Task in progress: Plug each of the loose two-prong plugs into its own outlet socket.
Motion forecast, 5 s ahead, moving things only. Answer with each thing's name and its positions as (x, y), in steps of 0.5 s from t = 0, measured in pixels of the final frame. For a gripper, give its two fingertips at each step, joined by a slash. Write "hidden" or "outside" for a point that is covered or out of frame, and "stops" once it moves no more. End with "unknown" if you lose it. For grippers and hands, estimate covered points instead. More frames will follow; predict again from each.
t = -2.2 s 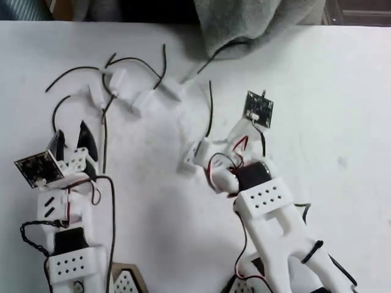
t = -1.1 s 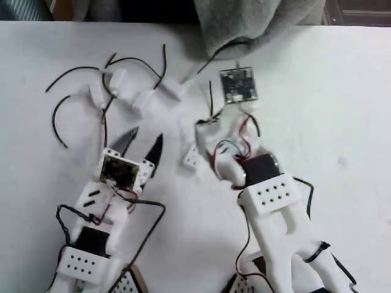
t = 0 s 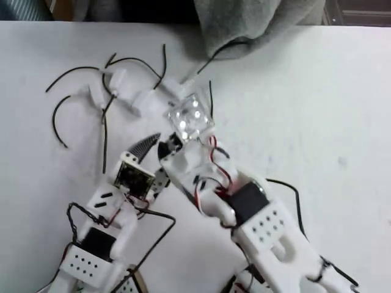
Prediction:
white socket with black wire: (196, 150) (196, 150) (196, 150) (196, 150) (196, 150) (199, 151) (205, 153) (211, 154) stops
white plug with black wire: (170, 134) (165, 145) (166, 148) hidden (270, 114) (271, 120) (272, 130) (272, 136) (273, 136) (277, 134) (277, 134)
left gripper: (160, 133)/(181, 148) (159, 133)/(181, 148) (159, 133)/(181, 148) (157, 131)/(180, 143) (144, 128)/(168, 136) (148, 129)/(172, 137) (169, 134)/(192, 143) (186, 138)/(207, 147) (191, 141)/(210, 151) (195, 144)/(215, 152) (194, 146)/(215, 148)
right gripper: (161, 143)/(170, 137) (159, 153)/(167, 148) (161, 156)/(169, 151) (183, 128)/(191, 125) (233, 121)/(241, 119) (260, 130)/(269, 129) (261, 140)/(270, 139) (262, 146)/(271, 146) (263, 146)/(272, 146) (267, 144)/(276, 144) (267, 144)/(276, 144)

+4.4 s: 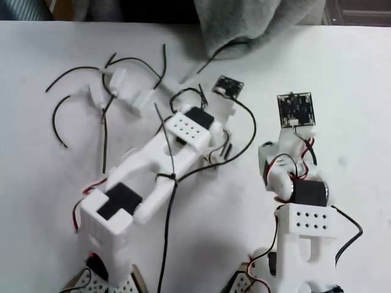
white plug with black wire: (277, 134) (277, 134) (277, 134) (277, 134) (277, 134) (244, 136) hidden hidden hidden hidden hidden
left gripper: (195, 144)/(215, 153) (194, 146)/(215, 149) (194, 149)/(216, 145) (196, 151)/(228, 143) (159, 123)/(201, 111) (86, 109)/(128, 94) (71, 115)/(111, 99) stops
right gripper: (267, 144)/(276, 144) (267, 144)/(276, 144) (267, 144)/(276, 144) (267, 144)/(276, 144) (266, 144)/(275, 144) (236, 147)/(245, 145) (214, 156)/(222, 153) (214, 158)/(222, 156) (214, 159)/(222, 156) (213, 159)/(221, 157) (211, 161)/(219, 157)

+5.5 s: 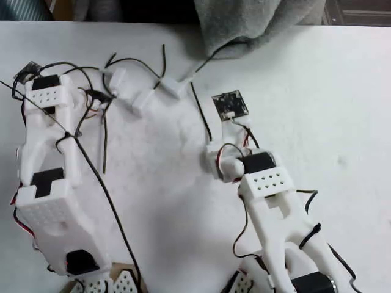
white socket with black wire: (214, 153) (213, 153) (213, 152) (209, 130) (204, 108) (205, 93) (211, 87) stops
white plug with black wire: hidden hidden (223, 140) (218, 119) (212, 98) (216, 82) (232, 75) (240, 73) stops
left gripper: (71, 117)/(111, 101) (71, 117)/(111, 101) (71, 117)/(111, 101) (71, 117)/(111, 101) (71, 117)/(111, 101) (71, 116)/(111, 100) (73, 113)/(114, 98) (71, 103)/(113, 90) (46, 35)/(85, 27) outside outside
right gripper: (214, 160)/(222, 157) (213, 157)/(221, 154) (213, 156)/(221, 153) (208, 135)/(216, 132) (203, 115)/(211, 112) (204, 98)/(212, 95) (211, 79)/(225, 79) (232, 41)/(256, 34) (309, 12)/(361, 19) outside outside

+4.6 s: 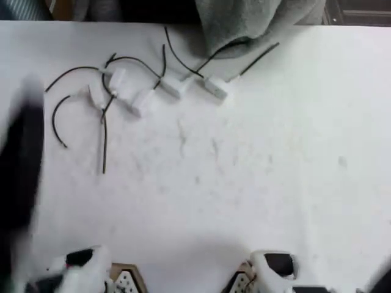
left gripper: outside outside (37, 193)/(105, 186) (52, 188)/(100, 184) (70, 182)/(93, 180) (85, 185)/(93, 186) (93, 204)/(101, 204) stops
right gripper: outside outside (314, 205)/(346, 200) (301, 193)/(325, 189) (285, 177)/(299, 176) (271, 178)/(279, 177) (260, 202)/(268, 201) (263, 204)/(271, 203) stops

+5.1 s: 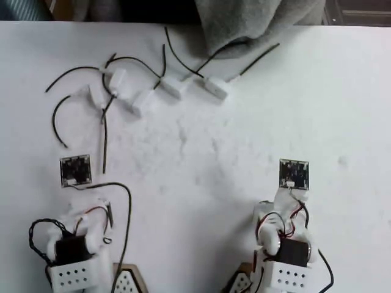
left gripper: (90, 206)/(98, 204) (94, 206)/(102, 205) (97, 205)/(105, 206) stops

